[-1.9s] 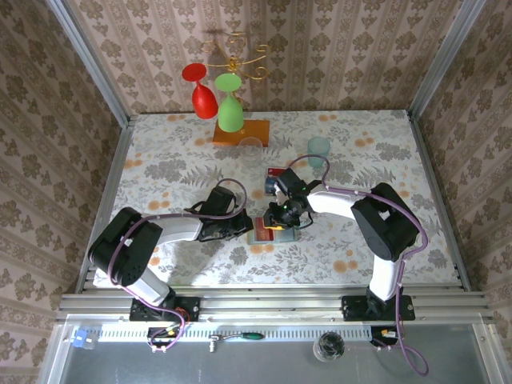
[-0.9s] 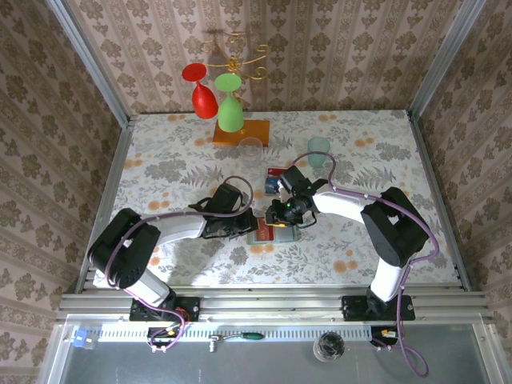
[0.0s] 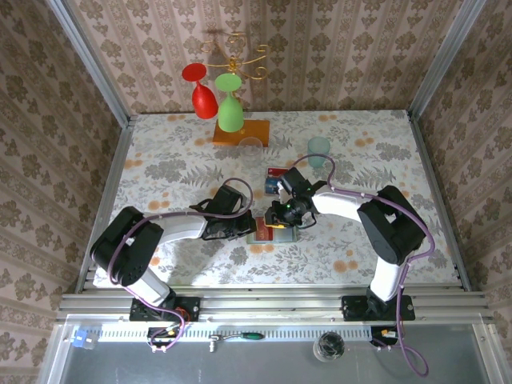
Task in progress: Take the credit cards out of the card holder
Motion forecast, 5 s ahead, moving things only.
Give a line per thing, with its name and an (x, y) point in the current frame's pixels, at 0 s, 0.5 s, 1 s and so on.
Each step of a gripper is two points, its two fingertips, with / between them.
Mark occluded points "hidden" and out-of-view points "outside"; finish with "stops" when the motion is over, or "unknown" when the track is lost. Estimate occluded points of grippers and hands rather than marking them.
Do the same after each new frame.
red VIP credit card: (264, 229) (264, 229) (264, 229) (264, 229) (264, 228) (264, 227) (270, 226) (276, 226) stops
robot's right gripper: (267, 223)/(273, 225) (269, 225)/(274, 226) (268, 224)/(274, 225) (268, 225)/(273, 226) (268, 224)/(271, 226) (270, 222)/(271, 223) (276, 222)/(276, 222) (283, 222)/(283, 222) (284, 221)/(284, 221) (282, 220)/(283, 220) (277, 224)/(280, 224)

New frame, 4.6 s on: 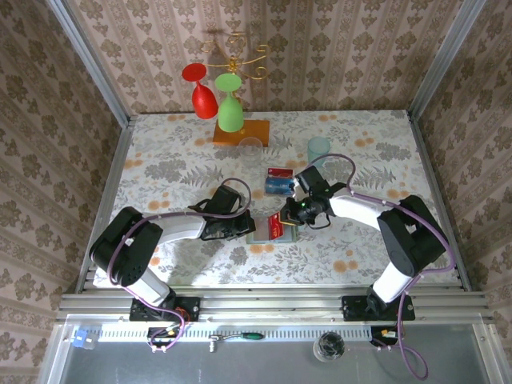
red VIP credit card: (276, 226) (276, 226) (280, 215) (284, 200) (285, 181) (284, 165) (282, 166) (281, 169) stops
robot's left gripper: (254, 228)/(254, 228) (254, 229)/(254, 229) (254, 229)/(254, 229) (254, 228)/(254, 227) (250, 223)/(252, 222) (245, 218)/(247, 217) (239, 218)/(241, 217) (237, 217)/(239, 216) (237, 219)/(240, 218) (240, 219)/(245, 217) (246, 227)/(249, 226)
robot's right gripper: (281, 220)/(282, 220) (277, 224)/(279, 225) (280, 221)/(281, 221) (286, 200)/(286, 200) (288, 181)/(288, 181) (286, 163)/(286, 163) (284, 163)/(284, 163) (283, 168)/(284, 166) (284, 168)/(286, 166) (286, 176)/(287, 176) (273, 202)/(275, 202)

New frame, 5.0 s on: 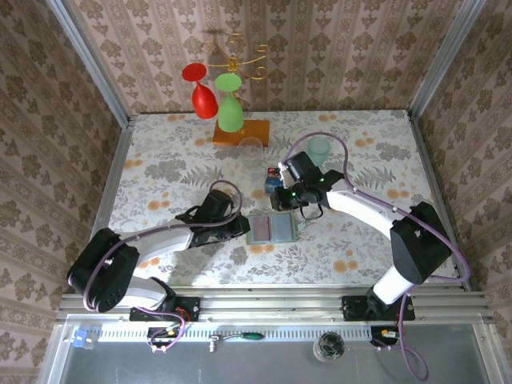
robot's left gripper: (246, 227)/(249, 226) (247, 234)/(247, 234) (247, 233)/(247, 233) (247, 233)/(247, 233) (246, 233)/(246, 233) (246, 233)/(246, 233) (245, 234)/(246, 234) (246, 231)/(246, 231) (256, 222)/(260, 221) (258, 227)/(263, 225) (262, 227)/(266, 226)
robot's right gripper: (273, 203)/(275, 203) (268, 215)/(272, 215) (261, 222)/(267, 223) (257, 223)/(263, 225) (258, 225)/(263, 226) (259, 228)/(265, 230) (264, 229)/(270, 230) (268, 230)/(273, 231) (270, 228)/(275, 230) stops

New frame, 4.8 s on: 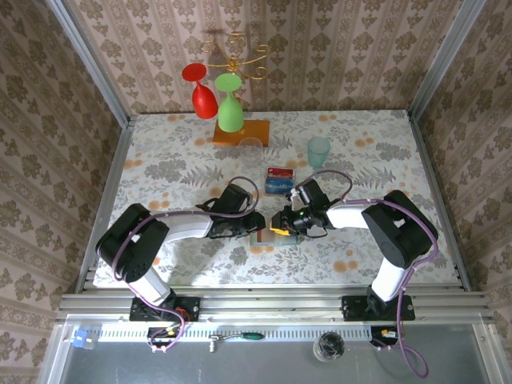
robot's left gripper: (260, 227)/(265, 225) (264, 226)/(266, 225) (269, 222)/(272, 221) (279, 219)/(282, 218) (285, 221)/(289, 220) (290, 214)/(294, 213) (277, 214)/(281, 212) (261, 222)/(265, 220) (255, 224)/(257, 223) (256, 228)/(256, 228) (256, 229)/(256, 229)
robot's right gripper: (271, 227)/(275, 229) (271, 227)/(276, 229) (278, 221)/(283, 223) (291, 212)/(296, 214) (296, 216)/(301, 219) (296, 215)/(302, 218) (292, 218)/(298, 221) (276, 222)/(281, 224) (268, 219)/(273, 221) stops

